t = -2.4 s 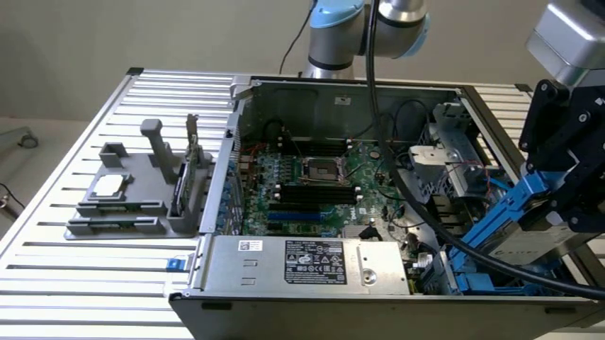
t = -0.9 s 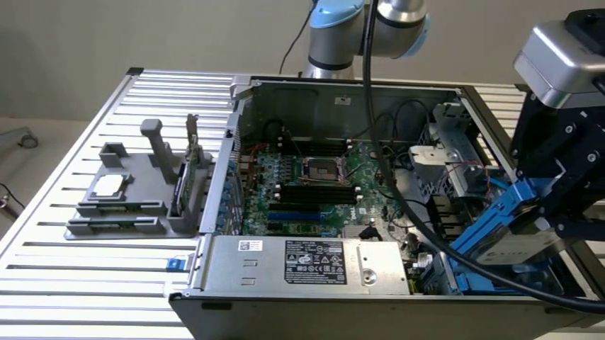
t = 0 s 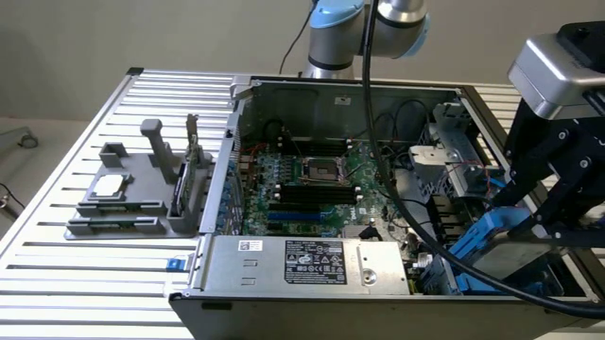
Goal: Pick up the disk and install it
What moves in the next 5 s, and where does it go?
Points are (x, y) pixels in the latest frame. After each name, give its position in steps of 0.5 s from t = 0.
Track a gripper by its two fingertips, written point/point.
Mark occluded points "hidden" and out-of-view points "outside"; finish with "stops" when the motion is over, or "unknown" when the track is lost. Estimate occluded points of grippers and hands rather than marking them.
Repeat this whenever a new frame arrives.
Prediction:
hard disk in blue caddy: (494, 250) (492, 253) (490, 256) (488, 259) (486, 262) stops
gripper: (500, 215)/(512, 240) (496, 208)/(515, 248) (494, 209)/(514, 249) (493, 220)/(505, 246) (493, 233)/(497, 242) (492, 238)/(497, 246) (497, 245)/(497, 246) (500, 249)/(500, 249) (501, 253)/(501, 253) (498, 257)/(499, 257) (495, 260)/(495, 260)

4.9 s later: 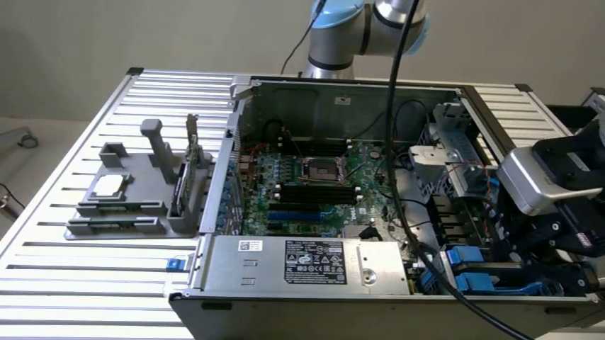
gripper: (496, 260)/(496, 260) (492, 263)/(492, 263) (489, 266)/(489, 266) (488, 265)/(489, 265) (490, 263)/(491, 266) (488, 251)/(500, 273) (488, 243)/(505, 276) (493, 244)/(505, 268) stops

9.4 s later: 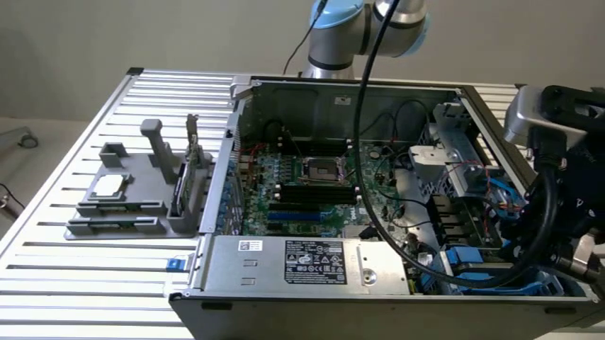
gripper: (507, 243)/(505, 261) (510, 244)/(505, 261) (512, 245)/(506, 260) (515, 246)/(507, 260) (517, 247)/(507, 260) (519, 248)/(508, 260) (521, 249)/(509, 260) (523, 250)/(509, 260) (525, 252)/(510, 260) (527, 253)/(511, 261) (529, 255)/(511, 261)

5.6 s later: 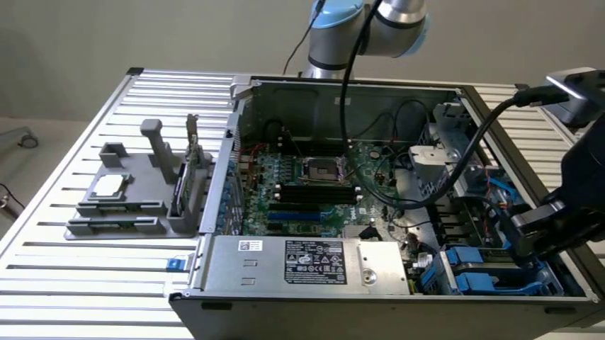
gripper: (531, 257)/(512, 261) (533, 259)/(513, 261) (535, 261)/(514, 262) (537, 263)/(515, 262) (538, 265)/(516, 263) (539, 267)/(516, 263) (541, 269)/(517, 264) (542, 272)/(518, 265) stops

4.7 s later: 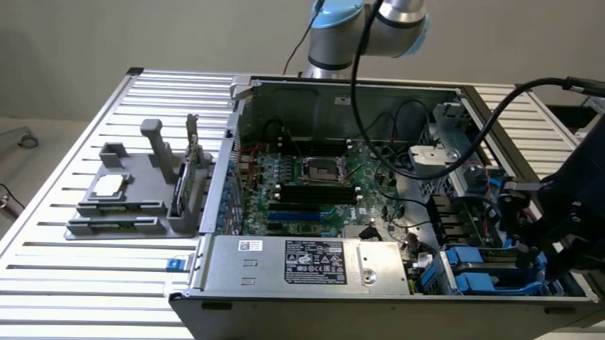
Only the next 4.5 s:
gripper: (542, 275)/(518, 265) (539, 277)/(516, 266) (536, 279)/(513, 267) (535, 277)/(513, 265) (534, 273)/(512, 262) (533, 271)/(512, 259) (533, 268)/(512, 256) (533, 266)/(512, 254) stops

